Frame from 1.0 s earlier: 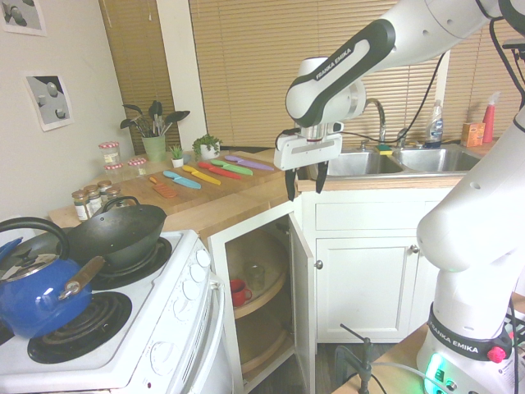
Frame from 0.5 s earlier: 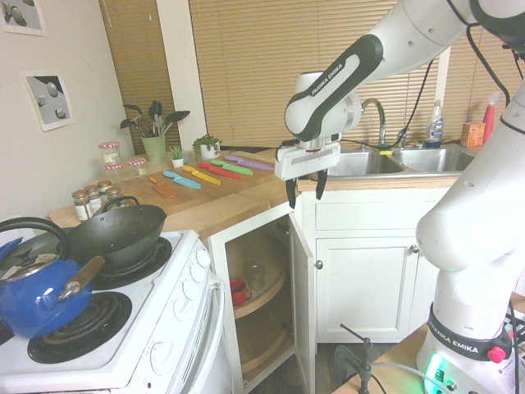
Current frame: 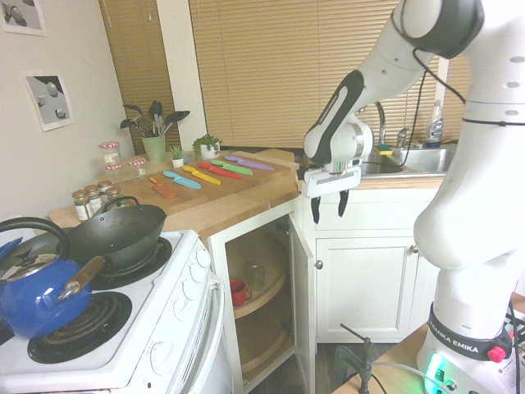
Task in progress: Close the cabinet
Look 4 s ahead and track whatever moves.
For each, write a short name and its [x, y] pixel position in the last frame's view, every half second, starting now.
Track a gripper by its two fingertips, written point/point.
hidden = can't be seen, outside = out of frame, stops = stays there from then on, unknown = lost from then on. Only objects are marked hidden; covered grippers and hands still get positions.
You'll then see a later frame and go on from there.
white cabinet door: [304, 305] [304, 305] [304, 305] [304, 305] [302, 306] [300, 306] [299, 307] [280, 306] [270, 300]
robot gripper: [317, 223]/[340, 217] [313, 249]/[336, 242] [313, 253]/[334, 248] [314, 251]/[329, 246] [312, 252]/[322, 248] [308, 254]/[314, 251] [304, 255]/[308, 254] [273, 250]/[276, 248] [257, 254]/[260, 252]

